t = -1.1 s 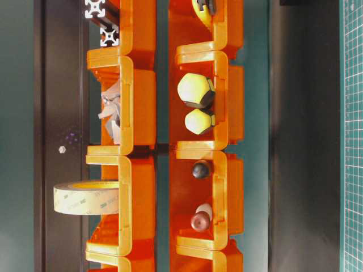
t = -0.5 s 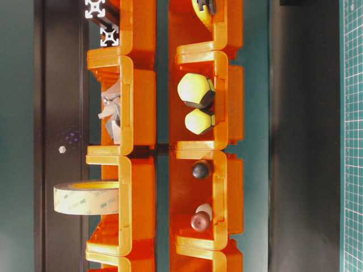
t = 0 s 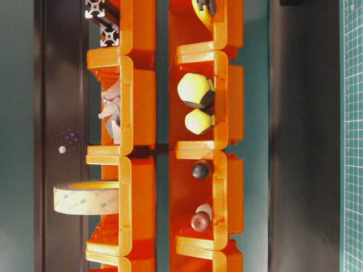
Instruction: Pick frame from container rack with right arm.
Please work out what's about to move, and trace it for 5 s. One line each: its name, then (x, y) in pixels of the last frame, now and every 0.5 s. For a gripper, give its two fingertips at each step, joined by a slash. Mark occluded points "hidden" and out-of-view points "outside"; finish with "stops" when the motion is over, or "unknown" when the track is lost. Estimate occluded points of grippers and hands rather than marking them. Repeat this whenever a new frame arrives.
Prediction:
black aluminium extrusion frame: (112, 19) (112, 19) (112, 19) (112, 19) (112, 19) (112, 19) (109, 21) (100, 17) (54, 9) (18, 48) (146, 52)
black robot gripper: outside outside outside outside outside (95, 19)/(121, 12) (92, 24)/(111, 14) (78, 17)/(95, 6) outside outside outside

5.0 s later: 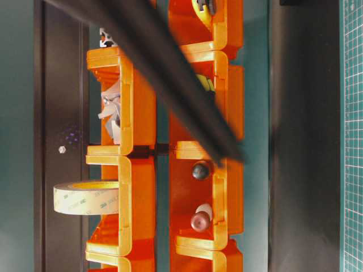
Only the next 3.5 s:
black aluminium extrusion frame: (146, 52) (296, 188) (323, 185) (348, 179) hidden hidden hidden hidden
black robot gripper: outside (251, 172)/(294, 152) (287, 179)/(325, 157) (324, 187)/(356, 162) (343, 180)/(362, 157) (357, 169)/(362, 150) outside outside

